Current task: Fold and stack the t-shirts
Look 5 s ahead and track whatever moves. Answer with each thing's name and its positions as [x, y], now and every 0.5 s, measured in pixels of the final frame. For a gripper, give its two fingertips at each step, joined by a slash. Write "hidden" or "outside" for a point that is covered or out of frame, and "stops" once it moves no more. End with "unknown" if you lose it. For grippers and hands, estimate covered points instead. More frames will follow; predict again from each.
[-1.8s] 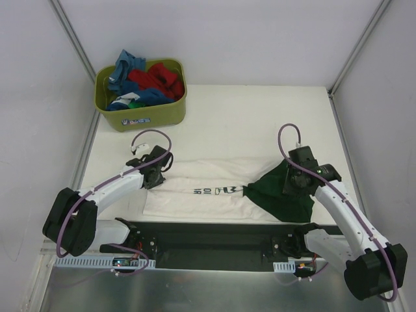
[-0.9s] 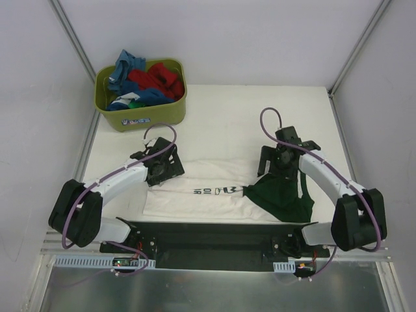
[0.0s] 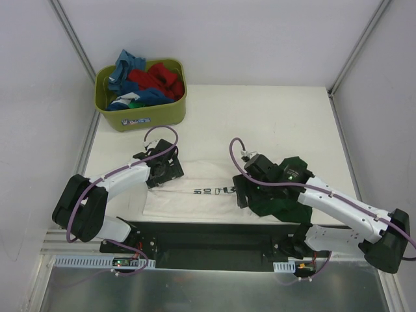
white and green t-shirt: [229, 190] [229, 190] [229, 191] [231, 192] [231, 192] [230, 190] [230, 188] [229, 178] [226, 175] [226, 175] [224, 172]
robot's left gripper: [158, 183]/[179, 175] [158, 184]/[179, 176] [157, 184]/[178, 176] [157, 184]/[178, 176] [157, 182]/[174, 176] [160, 177]/[165, 176] [162, 174]/[163, 174] [159, 165]/[160, 165] [157, 159]/[158, 159] [157, 157]/[158, 156] [155, 157]/[155, 156]
robot's right gripper: [239, 203]/[261, 197] [247, 186]/[269, 185] [260, 208]/[283, 212] [260, 196]/[284, 200] [270, 178]/[291, 184] [277, 170]/[284, 173] [282, 166]/[282, 166] [284, 150]/[285, 150] [278, 155]/[290, 158] [280, 160]/[281, 161] [287, 147]/[289, 148]

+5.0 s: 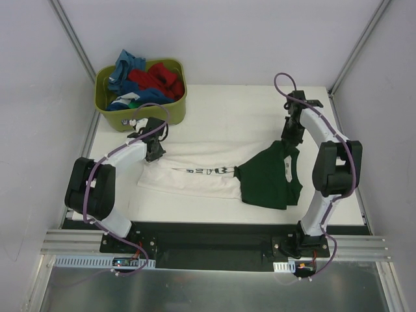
white and green t-shirt: [224, 172] [224, 172] [225, 168] [224, 159] [222, 155] [223, 155] [224, 154] [228, 150] [232, 146] stops
robot's left gripper: [155, 157]/[156, 156] [148, 156]/[169, 147] [163, 168]/[183, 161] [180, 187]/[200, 181] [222, 197]/[243, 193] [219, 195]/[240, 194] [172, 188]/[194, 182] [167, 191]/[189, 185] [170, 192]/[192, 187] [174, 197]/[195, 192] [187, 200]/[199, 197]
robot's right gripper: [286, 147]/[289, 148] [276, 156]/[297, 164] [247, 181]/[267, 188] [243, 139]/[260, 148] [235, 120]/[249, 130] [245, 116]/[264, 122] [222, 153]/[241, 155] [232, 145]/[251, 149] [245, 131]/[264, 136] [258, 150]/[279, 155] [245, 194]/[265, 199]

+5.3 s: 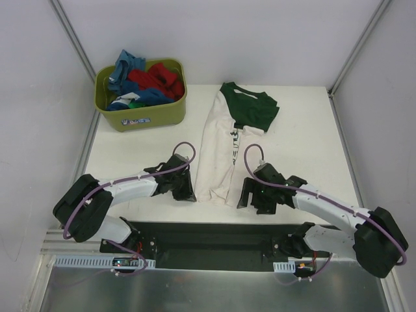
white and green t-shirt: [233, 144] [233, 146] [233, 147] [233, 153] [234, 157] [236, 144] [236, 140] stops
robot's left gripper: [196, 199]/[196, 199] [193, 202]/[194, 201] [194, 204]/[194, 204] [196, 214]/[197, 214] [199, 211]/[200, 211] [207, 161]/[207, 161] [210, 141]/[211, 141] [202, 141]/[220, 138] [183, 153]/[203, 150] [170, 174]/[190, 169] [170, 175]/[190, 170]
robot's right gripper: [238, 207]/[257, 212] [242, 206]/[255, 210] [242, 210]/[247, 211] [248, 220]/[248, 220] [250, 214]/[250, 214] [258, 170]/[258, 170] [263, 152]/[264, 152] [254, 142]/[272, 147] [242, 155]/[262, 159] [232, 157]/[252, 159] [240, 133]/[260, 137]

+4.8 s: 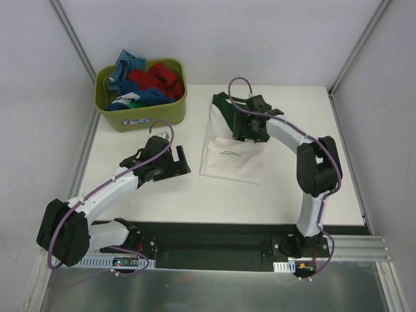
white and green t-shirt: [237, 139] [237, 139] [237, 139] [237, 139] [237, 139] [237, 139] [237, 139] [237, 139] [234, 146] [229, 158] [229, 163]
robot's left gripper: [169, 175]/[190, 170] [171, 178]/[192, 173] [173, 176]/[193, 171] [175, 178]/[195, 172] [187, 173]/[205, 168] [197, 172]/[207, 169] [202, 175]/[203, 175] [202, 175]/[203, 174] [199, 177]/[200, 177] [192, 197]/[193, 197] [186, 197]/[187, 197]
robot's right gripper: [235, 138]/[255, 141] [238, 139]/[259, 142] [214, 151]/[233, 152] [225, 131]/[244, 134] [255, 151]/[276, 155] [260, 169]/[281, 175] [254, 179]/[273, 185] [253, 182]/[259, 184] [251, 183]/[252, 183] [249, 201]/[249, 201] [251, 202]/[251, 202]

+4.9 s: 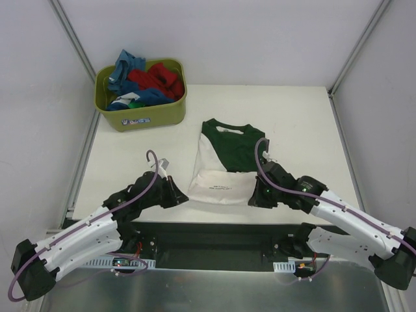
white and green t-shirt: [229, 164] [230, 157] [232, 153] [234, 151] [235, 147] [235, 148] [235, 148] [235, 148] [234, 146] [252, 134] [285, 119]
robot's left gripper: [187, 198]/[188, 198] [186, 185]/[187, 185] [189, 159]/[190, 159] [198, 132]/[198, 132] [205, 118]/[205, 118] [193, 115]/[213, 112] [198, 132]/[218, 130] [194, 149]/[214, 147] [180, 154]/[201, 151] [163, 159]/[185, 155] [156, 162]/[179, 157]
robot's right gripper: [250, 203]/[250, 203] [255, 187]/[256, 187] [267, 169]/[267, 169] [273, 147]/[273, 147] [270, 131]/[271, 131] [257, 125]/[276, 131] [264, 136]/[284, 142] [259, 150]/[278, 158] [258, 154]/[262, 156] [280, 124]/[280, 124] [314, 114]/[315, 115]

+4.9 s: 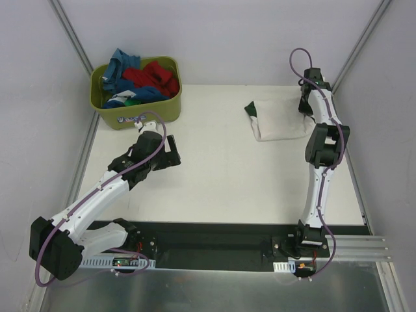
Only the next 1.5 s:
white and green t-shirt: [281, 119] [298, 117] stops
robot's right gripper: [308, 115]/[309, 115] [318, 115]/[326, 116] [313, 105]/[335, 112] [294, 160]/[313, 171]

